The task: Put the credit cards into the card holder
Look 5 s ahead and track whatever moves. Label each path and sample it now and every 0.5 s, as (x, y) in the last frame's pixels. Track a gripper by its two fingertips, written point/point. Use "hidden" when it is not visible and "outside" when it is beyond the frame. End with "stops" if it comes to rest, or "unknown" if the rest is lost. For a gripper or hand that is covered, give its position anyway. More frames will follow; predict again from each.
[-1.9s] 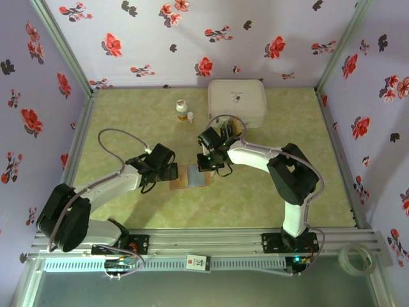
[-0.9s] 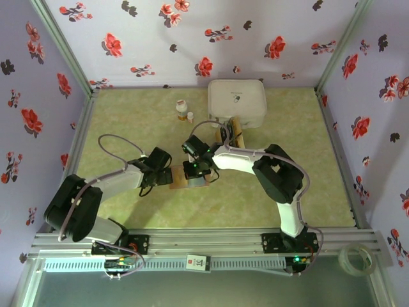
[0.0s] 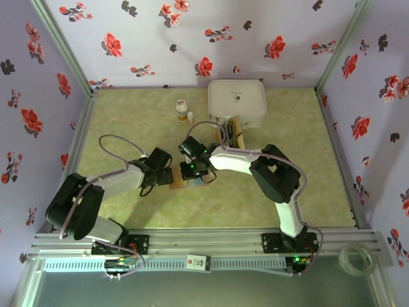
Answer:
robot's left gripper: (144, 180)/(166, 176) (143, 180)/(165, 176) (143, 171)/(166, 167) (161, 170)/(183, 169) (166, 172)/(188, 171) (167, 172)/(189, 172) (167, 177)/(189, 177) stops
robot's right gripper: (186, 176)/(186, 176) (185, 174)/(185, 174) (200, 158)/(200, 158) (200, 161)/(200, 161) (201, 166)/(201, 166) (197, 169)/(198, 169) (197, 168)/(197, 168) (196, 168)/(200, 168) (195, 169)/(200, 169) (192, 167)/(197, 168) (189, 167)/(193, 167)

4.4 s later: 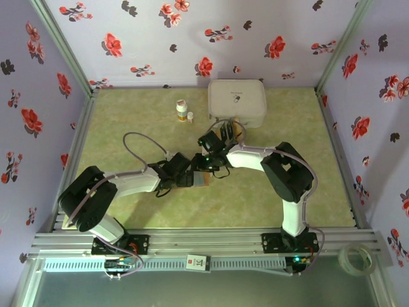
robot's left gripper: (167, 177)/(188, 177) (167, 177)/(188, 177) (167, 177)/(188, 177) (165, 178)/(186, 178) (165, 178)/(185, 178) (162, 175)/(184, 174) (146, 170)/(169, 165) (145, 172)/(168, 168) (146, 174)/(169, 170) (148, 171)/(171, 169) (153, 169)/(175, 167)
robot's right gripper: (193, 168)/(198, 168) (188, 167)/(192, 168) (195, 167)/(200, 167) (195, 167)/(200, 168) (192, 168)/(197, 169) (186, 167)/(191, 168) (172, 168)/(178, 169) (170, 168)/(176, 169) (183, 143)/(196, 142) (206, 133)/(230, 128) (216, 146)/(233, 143)

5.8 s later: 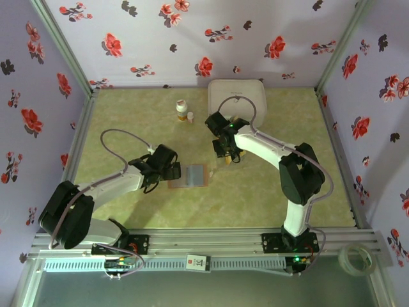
gold credit card: (228, 154) (228, 154) (227, 154) (227, 154) (226, 154) (226, 153) (226, 153) (220, 147) (206, 147) (198, 160) (193, 167)
robot's right gripper: (223, 152)/(231, 151) (224, 153)/(229, 151) (224, 152)/(227, 151) (225, 152)/(225, 152) (224, 153)/(226, 153) (224, 153)/(226, 153) (225, 153)/(226, 153) (221, 142)/(222, 142) (206, 146)/(206, 146) (198, 163)/(199, 163) (196, 167)/(196, 167)

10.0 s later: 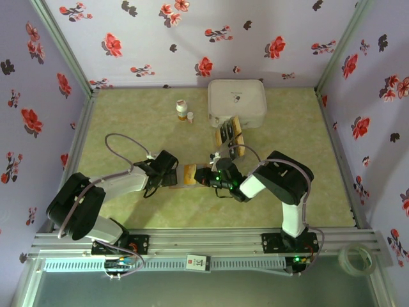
gold credit card: (190, 174) (190, 175) (190, 175) (189, 175) (189, 175) (190, 175) (191, 176) (191, 176) (188, 177) (182, 179) (181, 180)
robot's right gripper: (194, 175)/(194, 175) (193, 175)/(193, 175) (193, 175)/(194, 175) (192, 175)/(193, 175) (188, 174)/(191, 175) (189, 173)/(198, 174) (198, 167)/(201, 167) (201, 171)/(202, 171) (195, 173)/(196, 172) (188, 175)/(189, 175) (185, 174)/(186, 174)

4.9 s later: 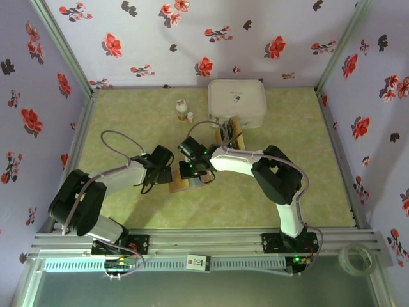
gold credit card: (181, 180) (181, 180) (181, 180) (178, 180) (177, 181) stops
robot's right gripper: (184, 175)/(185, 175) (186, 173)/(187, 173) (188, 175)/(189, 175) (187, 176)/(188, 176) (184, 177)/(185, 177) (183, 178)/(185, 178) (184, 176)/(186, 175) (183, 178)/(184, 178) (180, 178)/(181, 178) (185, 168)/(192, 167) (196, 164)/(203, 163)

